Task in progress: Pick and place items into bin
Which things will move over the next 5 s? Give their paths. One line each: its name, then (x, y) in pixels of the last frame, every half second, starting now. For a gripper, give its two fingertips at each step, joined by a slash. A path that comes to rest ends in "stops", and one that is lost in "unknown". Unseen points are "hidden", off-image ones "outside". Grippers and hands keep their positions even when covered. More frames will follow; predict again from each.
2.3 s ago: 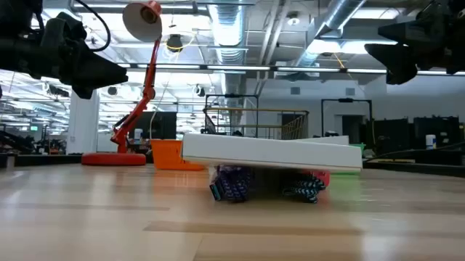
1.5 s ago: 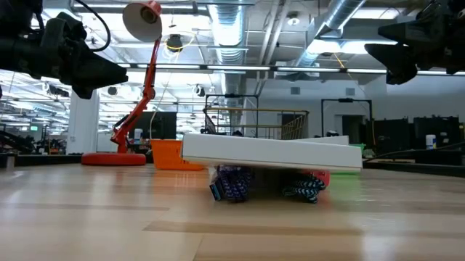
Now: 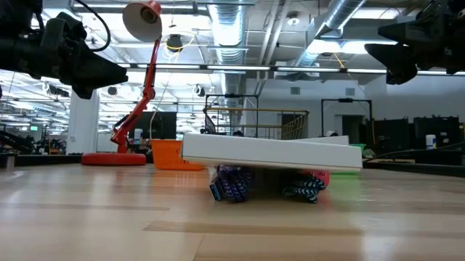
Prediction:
robot's left gripper: (127, 79)/(126, 75) (127, 79)/(126, 75) (127, 79)/(126, 75) (127, 79)/(126, 75) (127, 79)/(126, 75) (127, 79)/(126, 75) (127, 79)/(126, 75) (126, 54)/(122, 46) (101, 11)/outside (109, 39)/(97, 27) (113, 70)/(100, 59)

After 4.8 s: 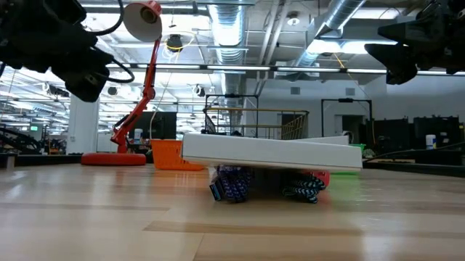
robot's left gripper: (111, 57)/(98, 44) (122, 100)/(108, 94) (121, 144)/(106, 147) (118, 165)/(104, 171) (151, 129)/(140, 143) (154, 122)/(141, 139) (158, 113)/(145, 131) (161, 105)/(147, 120) (166, 103)/(147, 124) (162, 105)/(141, 132) (184, 141)/(163, 171)

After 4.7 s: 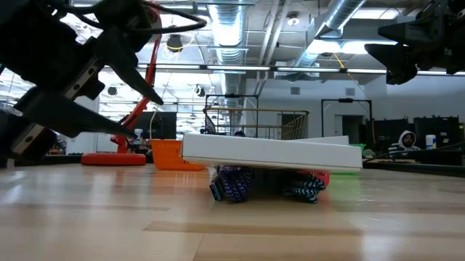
robot's left gripper: (160, 108)/(140, 136) (197, 145)/(177, 175) (189, 153)/(167, 185) (186, 155)/(161, 188) (193, 155)/(168, 187) (197, 157)/(172, 189) (198, 158)/(173, 189) (205, 154)/(180, 186) (206, 157)/(180, 188) (204, 158)/(179, 188) (197, 164)/(181, 184)

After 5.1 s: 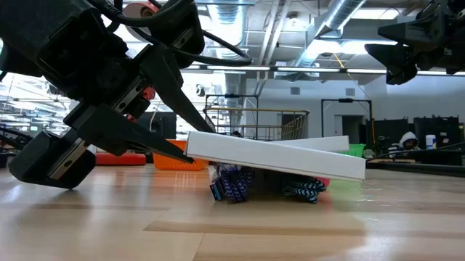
flat white box: (275, 156) (278, 154) (277, 153) (272, 152) (270, 146) (261, 142) (253, 134) (260, 93) (231, 70) (207, 64) (181, 68)
robot's left gripper: (197, 165)/(182, 183) (190, 172)/(181, 182) (187, 172)/(179, 182) (182, 167)/(174, 177) (183, 153)/(175, 163) (184, 140)/(177, 150) (185, 124)/(179, 135) (201, 88)/(197, 99) (202, 69)/(201, 77) (197, 70)/(197, 76) (164, 59)/(165, 64)

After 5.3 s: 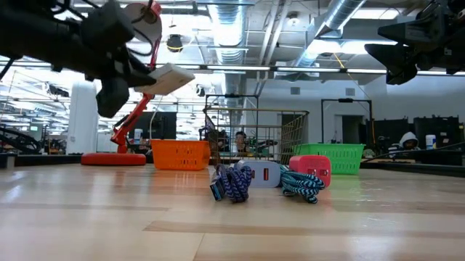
flat white box: (164, 80) (168, 99) (173, 110) (176, 113) (178, 120) (179, 131) hidden hidden hidden hidden hidden
robot's left gripper: (154, 77)/(155, 81) (159, 100)/(161, 103) (167, 102)/(169, 104) (171, 106)/(173, 107) (174, 107)/(177, 109) (174, 107)/(178, 109) (177, 109)/(181, 111) (185, 122)/(183, 122) (151, 114)/(138, 110) (145, 110)/(132, 107) (171, 140)/(160, 137)

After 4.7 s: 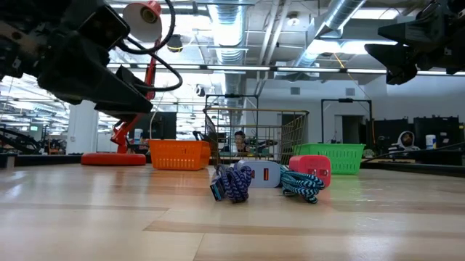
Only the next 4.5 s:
robot's left gripper: (150, 107)/(139, 101) (171, 156)/(156, 154) (174, 159)/(156, 160) (184, 125)/(162, 128) (211, 105)/(190, 112) (236, 94)/(217, 101) (249, 83)/(230, 92) (254, 100)/(227, 116) (245, 122)/(216, 139) (247, 119)/(217, 136)
robot's right gripper: (378, 34)/(366, 47) (378, 34)/(366, 47) (378, 34)/(366, 47) (378, 34)/(366, 47) (378, 34)/(366, 47) (378, 34)/(366, 47) (378, 34)/(366, 47) (378, 34)/(366, 48) (377, 49)/(364, 61) (377, 54)/(364, 66)

